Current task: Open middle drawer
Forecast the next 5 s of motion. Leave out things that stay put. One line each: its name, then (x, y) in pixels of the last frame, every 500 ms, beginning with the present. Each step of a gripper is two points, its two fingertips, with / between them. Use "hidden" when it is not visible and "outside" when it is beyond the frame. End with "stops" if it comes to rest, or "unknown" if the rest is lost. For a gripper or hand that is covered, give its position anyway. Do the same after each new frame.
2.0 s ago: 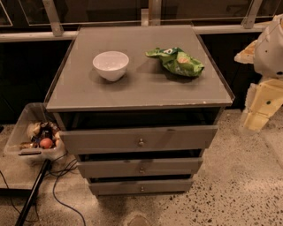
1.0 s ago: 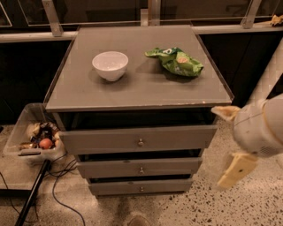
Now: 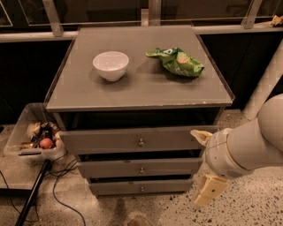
robot gripper: (191, 132)/(195, 206) (189, 136)/(190, 203) (186, 140)/(185, 200) (184, 143)/(181, 197) (182, 147)/(180, 199) (180, 152)/(177, 203) (178, 157)/(174, 204) (175, 157)/(171, 202) (173, 158)/(168, 201) (171, 158)/(165, 200) (170, 156)/(164, 197)

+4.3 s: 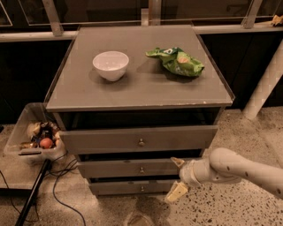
robot gripper: (171, 158)/(166, 201) (171, 156)/(164, 198) (170, 154)/(162, 195) (170, 152)/(161, 192) (170, 151)/(161, 188) (170, 151)/(162, 186) (170, 151)/(162, 185) (167, 152)/(161, 179) (165, 154)/(161, 174) (164, 157)/(161, 171) (164, 158)/(161, 170)

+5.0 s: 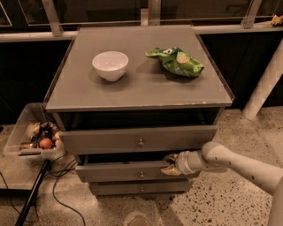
gray wooden drawer: (139, 167) (139, 170) (139, 172) (139, 173) (139, 173) (139, 172) (139, 173) (139, 175) stops
robot gripper: (164, 158)/(161, 170) (164, 163)/(162, 175) (164, 167)/(163, 179) (165, 170)/(164, 182) (165, 169)/(164, 182) (165, 168)/(164, 180) (166, 169)/(164, 182) (166, 173)/(164, 186) (166, 177)/(165, 189) stops

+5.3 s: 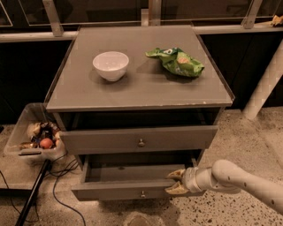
robot gripper: (166, 177)/(165, 190) (167, 175)/(165, 188) (168, 178)/(165, 191) (168, 181)/(166, 195) (168, 182)/(165, 196) (167, 181)/(165, 195) (167, 178)/(164, 193) (168, 179)/(166, 194) (170, 181)/(167, 195) (170, 185)/(168, 199) (171, 186)/(168, 200)

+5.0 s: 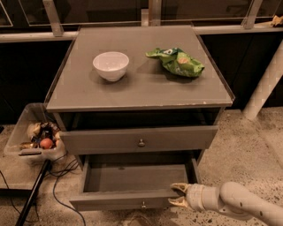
robot gripper: (171, 186)/(168, 200) (171, 186)/(168, 200) (171, 186)/(168, 200) (171, 186)/(169, 201) (172, 185)/(169, 201) (173, 190)/(170, 205) (173, 192)/(171, 208) (174, 193)/(171, 208) (174, 194)/(172, 209) (175, 193)/(171, 211) (176, 192)/(171, 217)

